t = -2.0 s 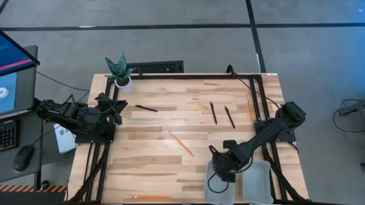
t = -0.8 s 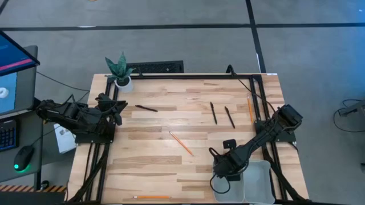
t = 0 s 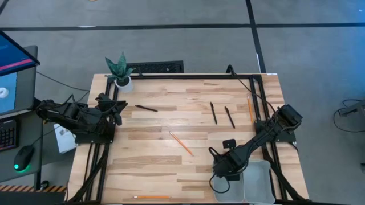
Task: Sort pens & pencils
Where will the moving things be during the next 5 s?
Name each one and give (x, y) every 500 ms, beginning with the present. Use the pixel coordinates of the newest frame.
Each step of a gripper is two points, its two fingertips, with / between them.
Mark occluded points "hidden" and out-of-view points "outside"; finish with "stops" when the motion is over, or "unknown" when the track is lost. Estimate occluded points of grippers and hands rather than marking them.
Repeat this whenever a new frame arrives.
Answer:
robot's right gripper: (229, 161)/(229, 159) (231, 165)/(230, 158) (231, 156)/(231, 149) (233, 116)/(239, 113) (241, 93)/(248, 91) (246, 94)/(252, 93) (249, 106)/(255, 105) (248, 110)/(253, 110) stops

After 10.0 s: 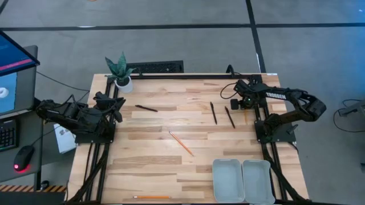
orange pencil: (245, 110) (245, 110) (245, 110) (244, 108) (242, 107) (243, 110) (246, 121) (251, 140) (260, 160) (263, 179) (259, 183)
robot's right gripper: (244, 109)/(245, 109) (244, 109)/(245, 109) (244, 109)/(246, 109) (242, 107)/(243, 107) (240, 106)/(242, 106) (240, 108)/(241, 107) (245, 124)/(247, 124) (250, 146)/(251, 145) (257, 160)/(258, 159) (258, 176)/(259, 175) (256, 180)/(257, 179)

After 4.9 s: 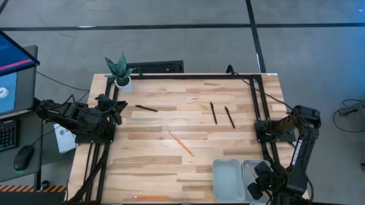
robot's right gripper: (256, 180)/(257, 179) (258, 181)/(259, 180) (255, 178)/(256, 177) (255, 178)/(256, 177) (255, 178)/(256, 177) (255, 178)/(256, 177) (254, 178)/(256, 176) (253, 179)/(258, 175) (253, 181)/(257, 177) (257, 180)/(262, 175) (257, 175)/(261, 170)

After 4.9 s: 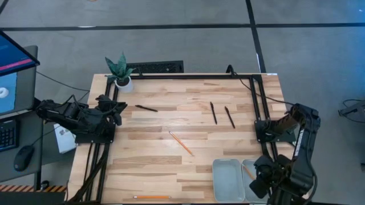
robot's right gripper: (259, 177)/(263, 172) (243, 162)/(247, 157) (228, 141)/(232, 136) (222, 112)/(227, 108) (231, 96)/(237, 92) (226, 110)/(232, 107) (225, 117)/(230, 114) (225, 117)/(230, 114) (224, 116)/(229, 114) (224, 114)/(229, 112) (227, 116)/(232, 114)

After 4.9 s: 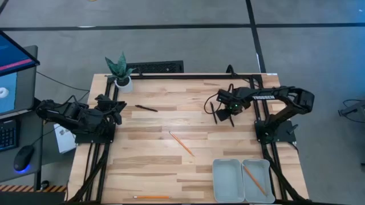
black pen: (230, 116) (230, 116) (230, 116) (230, 116) (230, 116) (230, 116) (230, 116) (230, 116) (226, 114) (221, 116) (219, 135)
robot's right gripper: (227, 116)/(232, 114) (228, 118)/(233, 116) (228, 118)/(233, 116) (228, 118)/(232, 116) (228, 117)/(231, 116) (229, 117)/(231, 116) (229, 117)/(230, 116) (229, 117)/(230, 116) (225, 115)/(227, 114) (219, 117)/(221, 117) (215, 134)/(216, 133)

